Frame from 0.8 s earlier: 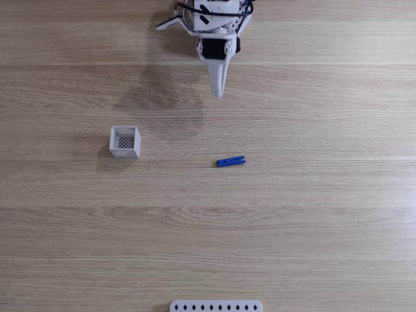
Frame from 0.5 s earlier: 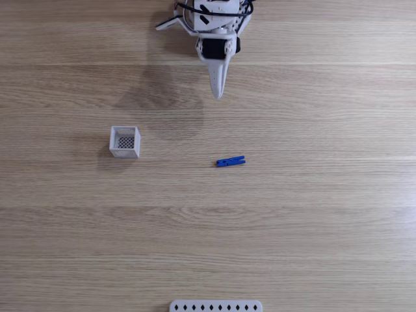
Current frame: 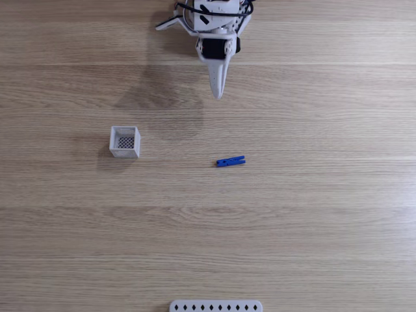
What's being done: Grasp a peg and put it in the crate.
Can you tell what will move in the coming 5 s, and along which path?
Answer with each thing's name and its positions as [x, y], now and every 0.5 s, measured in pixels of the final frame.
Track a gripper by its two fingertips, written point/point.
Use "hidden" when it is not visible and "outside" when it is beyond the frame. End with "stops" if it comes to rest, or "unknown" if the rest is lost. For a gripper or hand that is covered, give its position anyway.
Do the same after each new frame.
blue clothes peg: [231, 161] [231, 161] [231, 161] [231, 161] [231, 161] [231, 161] [231, 164] [181, 152] [134, 136] [120, 131] [127, 139]
gripper: [220, 94]/[220, 94] [220, 93]/[220, 93] [220, 136]/[220, 136] [236, 147]/[238, 159] [235, 146]/[236, 156] [235, 152]/[236, 161] [235, 156]/[235, 159] [210, 153]/[212, 155] [129, 129]/[132, 130] [126, 131]/[129, 132] [126, 132]/[137, 138]

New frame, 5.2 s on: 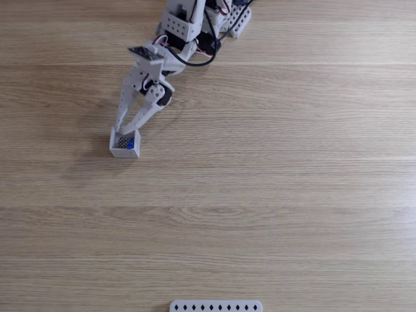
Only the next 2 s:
gripper: [126, 130]/[127, 131] [165, 124]/[165, 124] [226, 95]/[226, 95] [224, 92]/[224, 92] [224, 91]/[224, 91]

